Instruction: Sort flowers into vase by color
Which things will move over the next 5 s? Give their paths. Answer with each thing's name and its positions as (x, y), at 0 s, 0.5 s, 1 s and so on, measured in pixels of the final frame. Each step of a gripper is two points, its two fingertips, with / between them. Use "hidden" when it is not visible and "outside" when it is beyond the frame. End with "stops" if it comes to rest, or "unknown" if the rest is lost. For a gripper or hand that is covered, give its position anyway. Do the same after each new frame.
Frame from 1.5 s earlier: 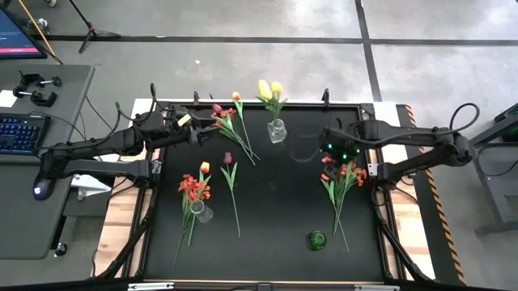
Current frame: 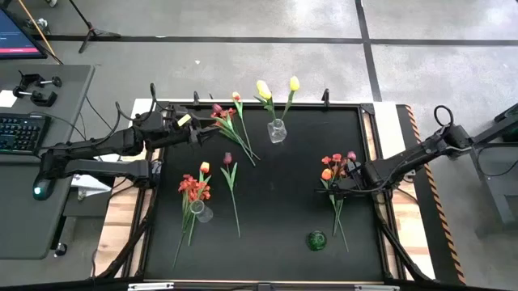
purple tulip: (343, 185) (343, 185) (342, 186) (345, 181) (348, 173) (328, 156) (313, 165) (316, 185) (319, 194) stops
left gripper: (218, 120)/(219, 128) (218, 120)/(219, 128) (218, 120)/(219, 128) (218, 120)/(219, 128) (218, 120)/(219, 128) (218, 120)/(219, 128) (217, 114)/(218, 122) (210, 105)/(212, 110) (207, 100)/(210, 102) (214, 103)/(216, 106) (219, 105)/(221, 108)
right gripper: (331, 190)/(344, 195) (333, 192)/(343, 195) (336, 193)/(342, 195) (340, 190)/(345, 191) (346, 182)/(351, 184) (331, 170)/(333, 173) (316, 181)/(316, 184) (317, 200)/(318, 203) (320, 207)/(321, 210) stops

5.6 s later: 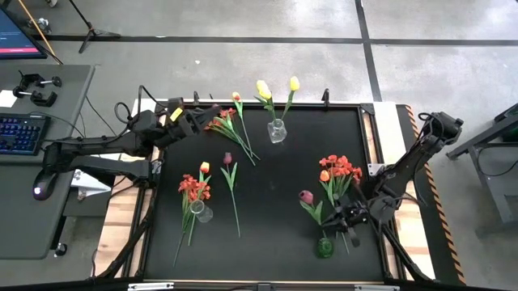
purple tulip: (313, 212) (313, 208) (315, 207) (323, 214) (341, 223) (347, 226) (345, 223) stops
left gripper: (219, 105)/(221, 108) (220, 106)/(222, 109) (221, 107)/(223, 110) (221, 107)/(223, 110) (222, 109)/(223, 111) (222, 109)/(223, 112) (222, 109)/(223, 112) (222, 109)/(223, 112) (221, 107)/(222, 111) (226, 105)/(228, 110) (234, 107)/(236, 112)
right gripper: (320, 224)/(321, 227) (320, 222)/(321, 225) (320, 222)/(322, 225) (324, 229)/(326, 232) (333, 242)/(335, 244) (336, 246)/(339, 248) (336, 245)/(338, 248) (336, 244)/(338, 246) (336, 243)/(338, 246) (336, 242)/(340, 249) (337, 238)/(350, 259)

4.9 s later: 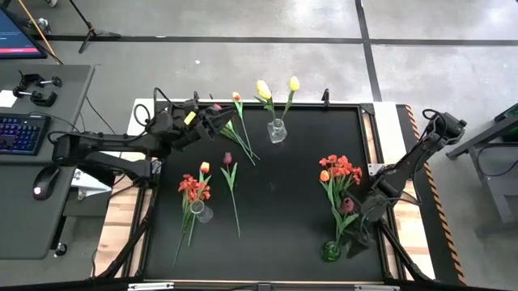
purple tulip: (343, 221) (345, 220) (345, 219) (344, 220) (341, 217) (329, 201) (325, 194) stops
green glass vase: (331, 252) (331, 252) (331, 252) (331, 252) (328, 250) (315, 238) (311, 232) stops
left gripper: (234, 107)/(236, 112) (234, 107)/(236, 112) (234, 107)/(236, 112) (234, 107)/(236, 112) (234, 107)/(236, 112) (234, 110)/(236, 115) (237, 135)/(237, 143) (240, 164)/(234, 171) (242, 186)/(228, 189) (236, 190)/(230, 190) (235, 184)/(231, 184)
right gripper: (335, 238)/(348, 258) (342, 241)/(359, 264) (350, 246)/(363, 268) (343, 253)/(357, 278) (334, 258)/(346, 283) (319, 251)/(330, 274) (340, 236)/(351, 257) (349, 224)/(356, 240) (335, 217)/(338, 228) (333, 216)/(334, 226) (333, 216)/(334, 226)

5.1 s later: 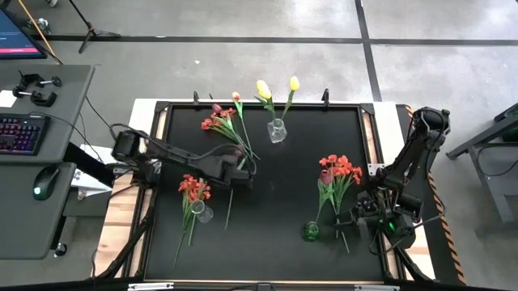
purple tulip: (235, 175) (261, 150) (310, 179) (314, 189) (319, 189) (321, 192) (321, 194) (322, 196) (319, 201) (321, 198) (322, 196)
left gripper: (235, 183)/(231, 183) (263, 160)/(262, 164) (312, 187)/(312, 191) (316, 196)/(316, 200) (318, 196)/(318, 199) (319, 201)/(319, 205) (319, 202)/(319, 207) (320, 203)/(319, 209) (312, 203)/(310, 219) (287, 196)/(278, 216) (248, 171)/(240, 187)
right gripper: (333, 216)/(334, 226) (331, 215)/(333, 224) (332, 207)/(332, 216) (338, 197)/(338, 208) stops

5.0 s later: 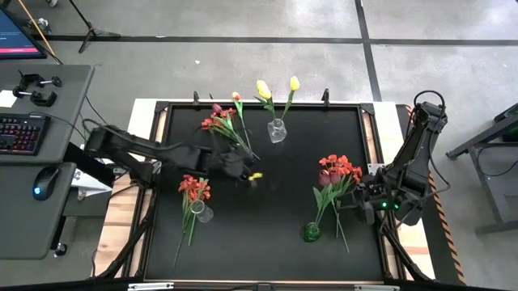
left gripper: (248, 171)/(240, 187) (227, 157)/(222, 173) (229, 132)/(222, 145) (242, 133)/(232, 144) (254, 133)/(243, 143) (249, 135)/(238, 144) (244, 137)/(232, 145) (243, 140)/(233, 147) (241, 143)/(234, 148) stops
right gripper: (338, 198)/(338, 209) (354, 220)/(356, 238) (341, 241)/(343, 261) (336, 237)/(338, 257) (332, 234)/(333, 254) (332, 232)/(333, 253) (332, 231)/(333, 251) stops

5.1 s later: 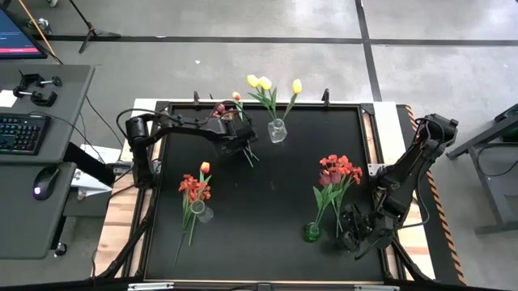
purple tulip: (231, 131) (231, 131) (227, 119) (232, 109) (237, 121) (259, 145) (283, 167) (301, 188) (319, 209) (325, 210) (328, 207)
left gripper: (240, 143)/(236, 146) (239, 142)/(235, 145) (234, 136)/(230, 137) (234, 134)/(231, 137) (241, 153)/(240, 156) (269, 182)/(269, 186) (291, 202)/(291, 206) (302, 217)/(302, 220) (313, 231)/(313, 234) (318, 229)/(318, 233) (320, 224)/(320, 227)
right gripper: (332, 229)/(333, 248) (332, 229)/(333, 248) (332, 229)/(333, 248) (332, 229)/(333, 248) (332, 229)/(333, 248) (334, 234)/(336, 254) (336, 231)/(338, 249) (337, 219)/(338, 234) (337, 207)/(339, 220) stops

